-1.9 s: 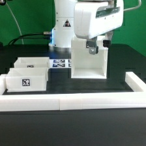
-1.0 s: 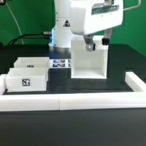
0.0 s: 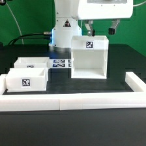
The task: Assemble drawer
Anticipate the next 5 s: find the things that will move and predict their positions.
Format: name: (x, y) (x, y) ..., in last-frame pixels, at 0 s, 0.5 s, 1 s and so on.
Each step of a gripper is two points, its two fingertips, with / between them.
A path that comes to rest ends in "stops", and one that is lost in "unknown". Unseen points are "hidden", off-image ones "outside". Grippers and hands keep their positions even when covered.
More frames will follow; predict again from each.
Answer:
white drawer housing box: (89, 57) (89, 57) (89, 57) (89, 57) (89, 57) (89, 57) (90, 58) (94, 64) (99, 70) (102, 72) (102, 72)
gripper: (93, 35)/(110, 34) (92, 35)/(112, 35) (93, 38)/(113, 38) (94, 42)/(115, 41) (100, 43)/(112, 43) (105, 43)/(106, 43) (105, 43)/(106, 43) (110, 48)/(111, 47) (117, 53)/(119, 53) (120, 55)/(122, 55) (122, 55)/(124, 54)

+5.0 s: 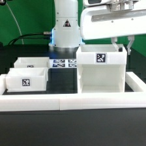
white drawer housing box: (102, 72) (104, 71) (107, 70) (110, 68) (113, 68) (117, 67) (121, 70) (122, 71) (120, 72) stops
gripper: (122, 55)/(124, 54) (126, 53)/(127, 53) (126, 53)/(127, 53) (126, 53)/(127, 53) (126, 55)/(126, 55) (126, 56)/(126, 56) (133, 59)/(133, 60) (134, 61)/(135, 61) (133, 60)/(138, 62) (131, 59)/(142, 62) (116, 42)/(133, 40)

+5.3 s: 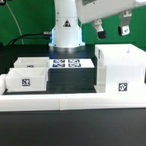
gripper: (104, 38)/(122, 35) (98, 40)/(123, 36) (72, 43)/(99, 40) (61, 45)/(88, 42) (52, 52)/(78, 50) (39, 61)/(63, 59) (38, 61)/(62, 59) (33, 69)/(56, 67) (33, 78)/(55, 78) (34, 81)/(57, 80) (44, 81)/(46, 81)

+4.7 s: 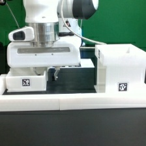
white drawer with knob: (27, 80) (27, 79) (27, 79) (35, 72) (44, 70) (45, 71) (52, 76) (56, 80) (62, 82) (65, 83) (69, 84)
gripper: (39, 81)/(52, 80) (45, 81)/(46, 81) (45, 81)/(46, 81) (51, 74)/(53, 74) (59, 71)/(60, 71) (58, 72)/(59, 71) (63, 75)/(64, 74) (63, 77)/(63, 77) (63, 77)/(64, 76) (65, 77)/(65, 77) (71, 79)/(71, 78)

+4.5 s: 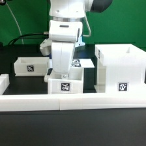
white drawer with knob: (65, 83) (69, 84) (72, 85) (75, 85) (78, 85) (79, 85) (79, 85) (84, 86) (85, 86) (88, 86) (87, 86)
gripper: (65, 77)/(65, 77) (71, 79)/(71, 78) (72, 79)/(72, 78) (73, 80)/(73, 79) (74, 81)/(74, 80) (76, 81)/(76, 81) (77, 82)/(77, 81) (78, 82)/(78, 81) (78, 82)/(78, 81) (83, 82)/(83, 81) (83, 82)/(83, 81)

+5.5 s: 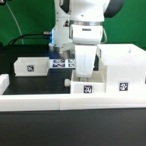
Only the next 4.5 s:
white drawer with knob: (88, 86) (87, 85) (87, 85) (87, 85) (87, 85) (87, 85) (87, 85) (86, 87) (81, 88) (77, 88)
gripper: (83, 82)/(83, 81) (83, 82)/(83, 81) (82, 82)/(82, 81) (83, 83)/(83, 82) (83, 82)/(83, 82) (83, 82)/(83, 82) (83, 82)/(83, 82) (82, 82)/(82, 82) (70, 84)/(71, 79) (65, 86)/(67, 78)

